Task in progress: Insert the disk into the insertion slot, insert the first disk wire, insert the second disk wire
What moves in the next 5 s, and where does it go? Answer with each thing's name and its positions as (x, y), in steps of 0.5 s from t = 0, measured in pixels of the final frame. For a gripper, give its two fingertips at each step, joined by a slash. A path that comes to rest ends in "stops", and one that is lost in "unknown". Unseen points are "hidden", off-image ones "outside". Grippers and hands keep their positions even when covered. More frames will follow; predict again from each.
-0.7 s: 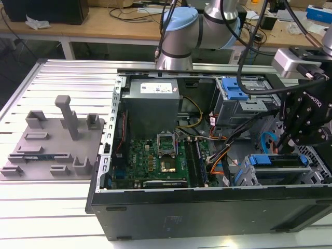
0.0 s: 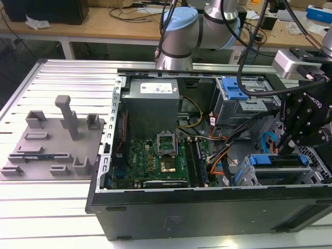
gripper: (284, 148)/(285, 150) (284, 148)/(286, 150) (284, 148)/(286, 151) (284, 149)/(285, 152) (283, 150)/(285, 152) (283, 151)/(284, 153) (282, 152)/(284, 154) (282, 154)/(283, 156) (281, 148)/(286, 156) (285, 140)/(289, 147) (287, 141)/(287, 141)

